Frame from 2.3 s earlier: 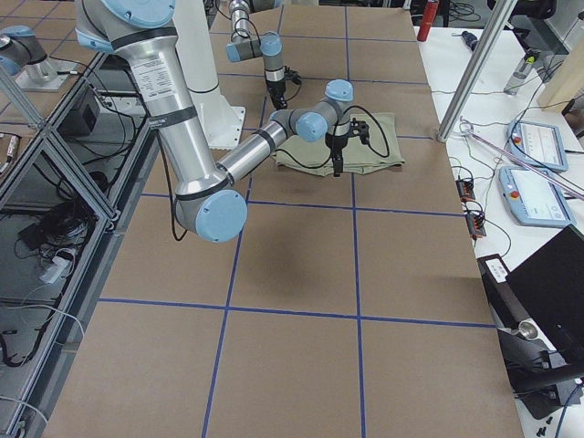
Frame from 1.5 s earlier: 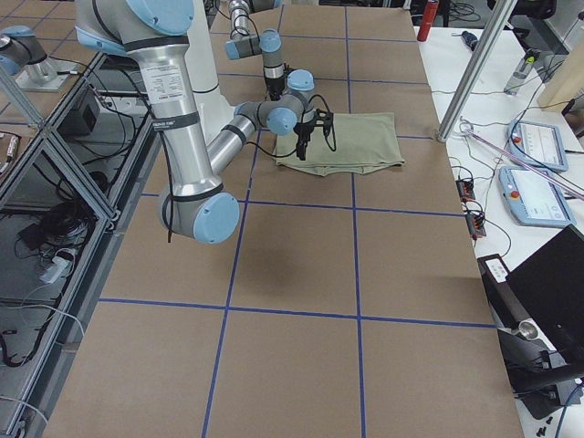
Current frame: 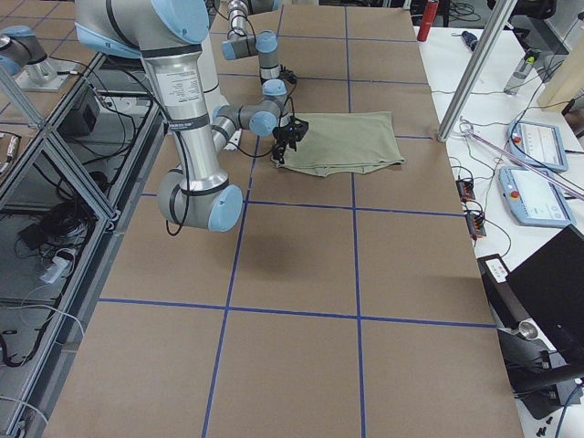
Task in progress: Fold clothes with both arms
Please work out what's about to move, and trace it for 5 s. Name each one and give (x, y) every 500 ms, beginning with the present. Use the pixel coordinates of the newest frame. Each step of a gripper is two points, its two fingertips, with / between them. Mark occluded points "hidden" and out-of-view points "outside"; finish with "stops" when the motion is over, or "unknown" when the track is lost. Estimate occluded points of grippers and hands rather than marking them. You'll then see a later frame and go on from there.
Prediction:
olive green shirt: (338, 143) (338, 143) (338, 143) (337, 142) (336, 142) (323, 139) (309, 136) (315, 135) (321, 135) (326, 135) (327, 137)
robot's left gripper: (276, 119)/(276, 120) (275, 120)/(276, 120) (275, 120)/(276, 120) (276, 120)/(276, 120) (275, 119)/(276, 119) (265, 113)/(265, 113) (247, 94)/(248, 94) (261, 89)/(262, 89) (296, 83)/(297, 84) (322, 86)/(323, 86) (334, 95)/(334, 95)
robot's right gripper: (292, 149)/(282, 163) (292, 155)/(283, 169) (291, 154)/(282, 168) (288, 159)/(286, 163) (287, 154)/(286, 156) (281, 145)/(280, 146) (262, 133)/(260, 135) (272, 127)/(271, 129) (312, 123)/(311, 124) (339, 130)/(337, 132) (344, 133)/(343, 135)

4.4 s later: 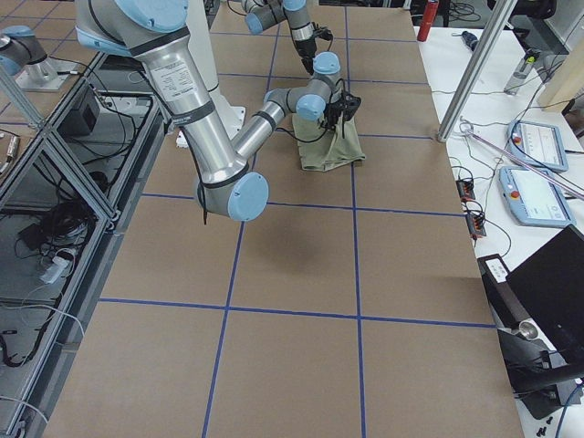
robot's left gripper: (317, 84)/(317, 85) (332, 93)/(333, 94) (347, 90)/(349, 91) (359, 81)/(369, 86) (361, 75)/(368, 82) (363, 63)/(369, 71) (363, 60)/(369, 68) stops
robot's right gripper: (335, 128)/(334, 130) (343, 133)/(342, 134) (353, 133)/(346, 142) (365, 128)/(354, 145) (353, 121)/(342, 137) (331, 121)/(322, 134) (325, 125)/(320, 138) (338, 133)/(335, 145) (361, 134)/(359, 147) (365, 134)/(363, 147) (362, 139)/(360, 151)

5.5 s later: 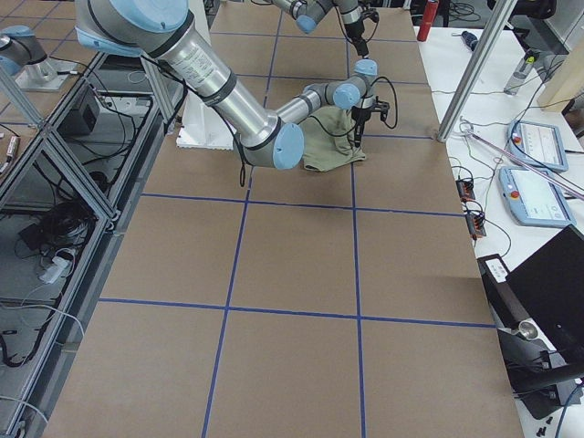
robot's left gripper: (361, 57)/(366, 64) (360, 57)/(366, 64) (360, 57)/(365, 64) (360, 57)/(366, 64) (360, 49)/(364, 55) (359, 16)/(359, 25) outside outside outside outside outside
robot's right gripper: (358, 142)/(357, 147) (358, 147)/(357, 148) (367, 149)/(367, 151) (372, 143)/(369, 153) (380, 144)/(378, 159) (377, 168)/(379, 186) (354, 194)/(358, 216) (328, 225)/(332, 254) (318, 238)/(320, 268) (306, 252)/(304, 283) (301, 258)/(298, 289)

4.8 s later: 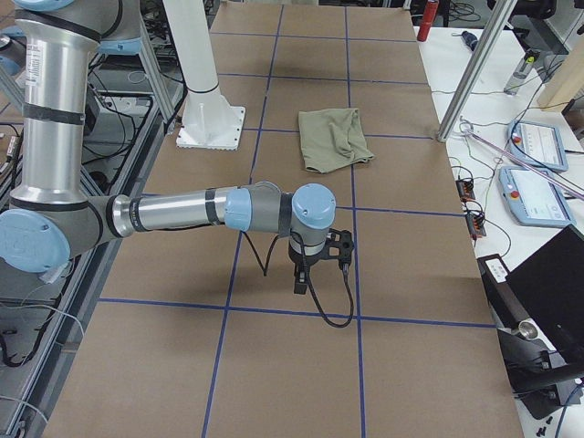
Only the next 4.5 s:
robot's right gripper: (302, 256)/(299, 287) (298, 261)/(295, 292) (292, 276)/(288, 309) (293, 287)/(290, 320) (296, 286)/(294, 319) (305, 287)/(303, 320) (314, 292)/(309, 325) stops

